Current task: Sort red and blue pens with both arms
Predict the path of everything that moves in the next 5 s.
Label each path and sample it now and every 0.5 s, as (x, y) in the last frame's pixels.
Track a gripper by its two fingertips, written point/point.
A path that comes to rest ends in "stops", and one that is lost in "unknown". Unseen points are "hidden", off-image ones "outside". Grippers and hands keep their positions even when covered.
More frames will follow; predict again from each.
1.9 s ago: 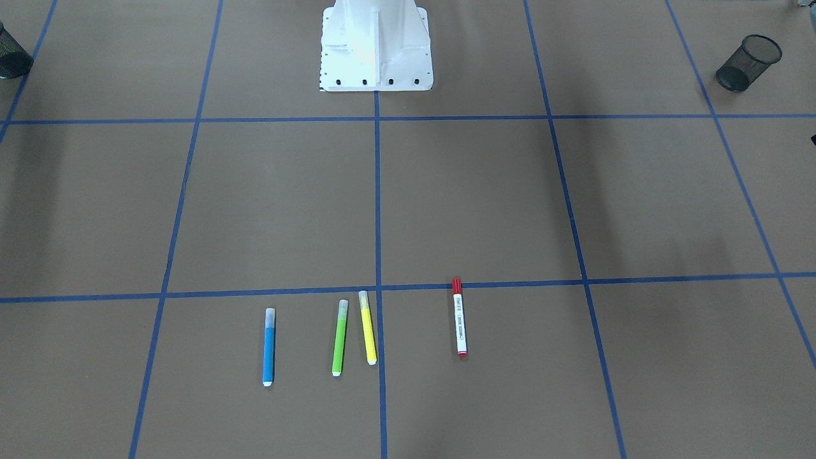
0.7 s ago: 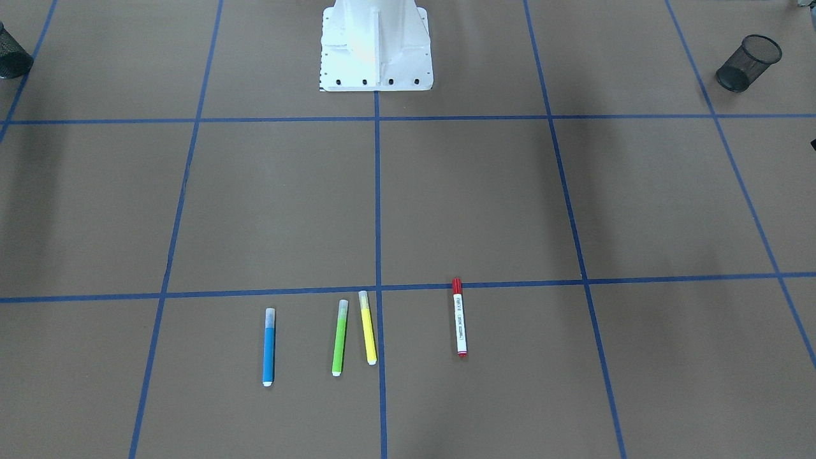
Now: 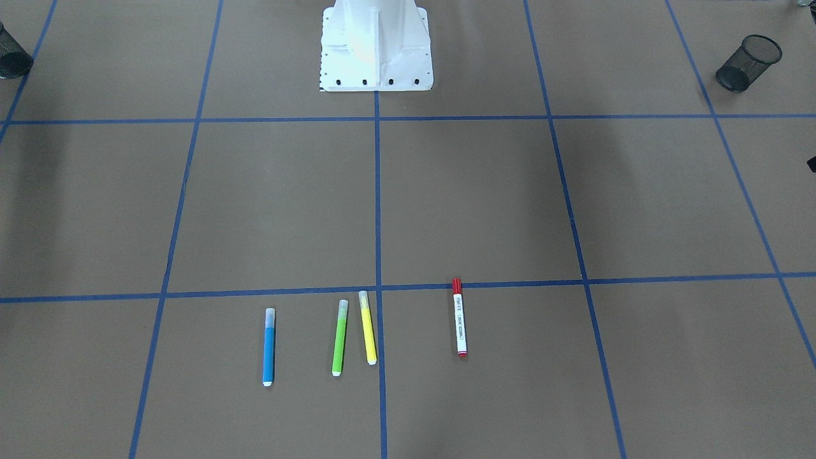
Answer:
red and white marker: (459, 317) (459, 317) (459, 317) (459, 317) (459, 317) (459, 317) (459, 317) (459, 317) (465, 322) (483, 331) (563, 310)
left gripper: outside outside outside outside outside (4, 233)/(25, 235) (13, 243)/(38, 245) (21, 253)/(48, 254) (36, 262)/(63, 263) (64, 270)/(90, 271) (116, 290)/(143, 291)
right gripper: outside outside (673, 254)/(699, 256) (545, 270)/(570, 271) (465, 281)/(491, 281) (449, 286)/(475, 286) (447, 291)/(472, 291) (449, 294)/(467, 294) (458, 299)/(468, 299) (472, 306)/(483, 305) (546, 283)/(556, 280)

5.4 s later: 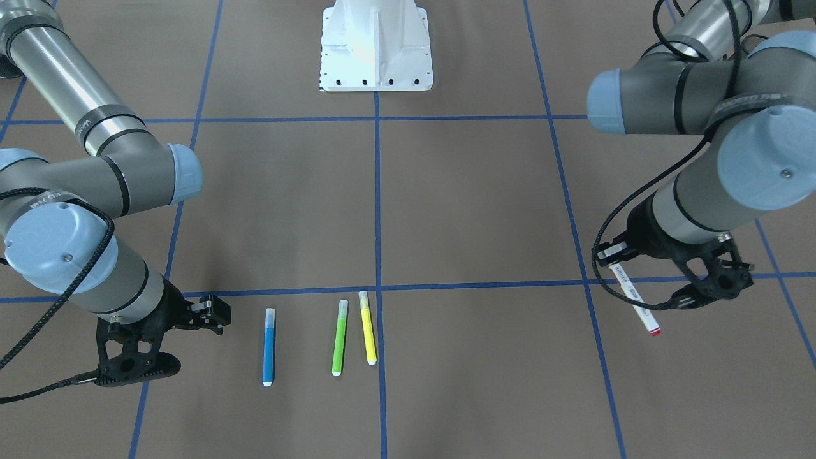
red and white marker: (631, 292) hidden hidden hidden hidden hidden hidden hidden hidden hidden (810, 61)
blue pen: (269, 347) (269, 347) (269, 347) (269, 347) (269, 347) (269, 347) (261, 354) (248, 365) (235, 377) (173, 384) (102, 390)
left gripper: (161, 307)/(187, 309) (196, 309)/(222, 311) (232, 311)/(257, 313) (250, 314)/(274, 315) (254, 317)/(275, 318) (258, 320)/(276, 320) (254, 326)/(270, 327) (245, 335)/(257, 336) (235, 344)/(245, 346) (170, 349)/(181, 350) (97, 353)/(107, 353)
right gripper: (608, 263)/(618, 259) outside outside outside outside outside outside outside outside outside (799, 52)/(806, 46)

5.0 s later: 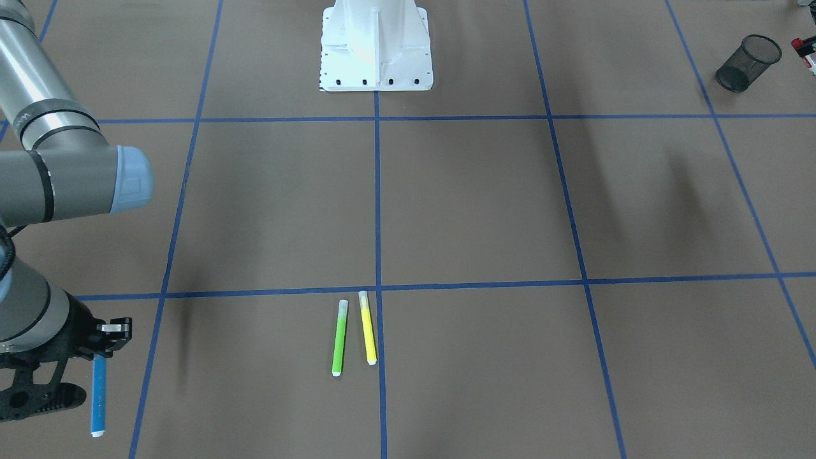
red and white marker: (810, 61) (802, 50) (794, 38) (787, 27) (781, 26) (777, 27) (763, 39) (746, 54) stops
right gripper: (799, 52)/(806, 46) (792, 40)/(798, 34) (785, 28)/(790, 23) (778, 17)/(783, 11) (772, 16)/(778, 11) (770, 18)/(775, 13) (768, 22)/(769, 12) (768, 26)/(762, 10) outside outside outside

